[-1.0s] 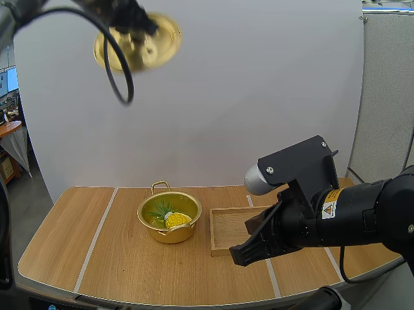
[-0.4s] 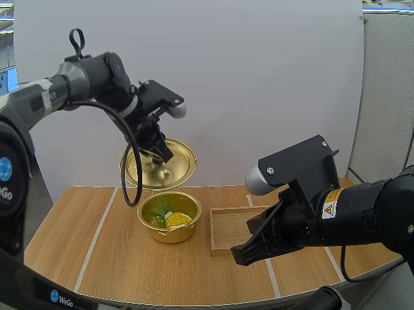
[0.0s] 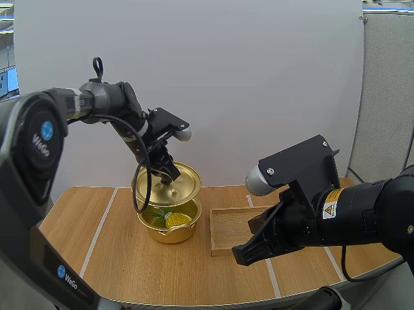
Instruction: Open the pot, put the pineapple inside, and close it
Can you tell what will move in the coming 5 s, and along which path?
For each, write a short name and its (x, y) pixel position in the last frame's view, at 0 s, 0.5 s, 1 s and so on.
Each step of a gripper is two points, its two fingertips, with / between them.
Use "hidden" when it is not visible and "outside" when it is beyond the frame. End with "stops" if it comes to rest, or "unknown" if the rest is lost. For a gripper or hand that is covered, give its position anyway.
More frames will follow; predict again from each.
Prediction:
gold pot lid with black knob: (166, 185) (170, 198) (169, 203) (170, 205) stops
robot's left gripper: (168, 171)/(175, 177) (171, 186)/(177, 191) (171, 191)/(177, 197) (172, 194)/(178, 199) (170, 199)/(183, 211) (164, 158)/(180, 174) (135, 25)/(162, 50) outside outside/(99, 0) (85, 141)/(86, 141) (95, 106)/(95, 106)
robot's right gripper: (254, 226)/(254, 226) (254, 226)/(254, 226) (254, 226)/(254, 226) (254, 226)/(254, 226) (254, 226)/(254, 226) (254, 226)/(254, 226) (254, 226)/(254, 226) (254, 227)/(254, 227) (254, 227)/(254, 227) (263, 202)/(263, 202) (290, 130)/(290, 130)

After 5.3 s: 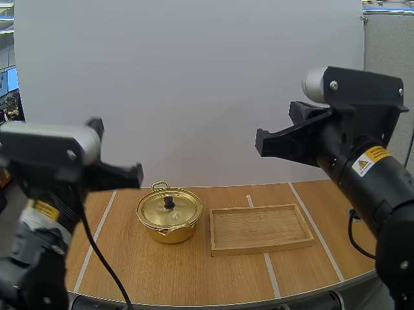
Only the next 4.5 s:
robot's left gripper: (95, 109)/(95, 109) (110, 149)/(111, 149) (122, 182)/(122, 182) (129, 213)/(129, 213) (130, 230)/(130, 230) stops
robot's right gripper: (294, 111)/(294, 111) (291, 156)/(291, 156) (282, 199)/(282, 199) (277, 232)/(277, 232) (276, 238)/(276, 238) stops

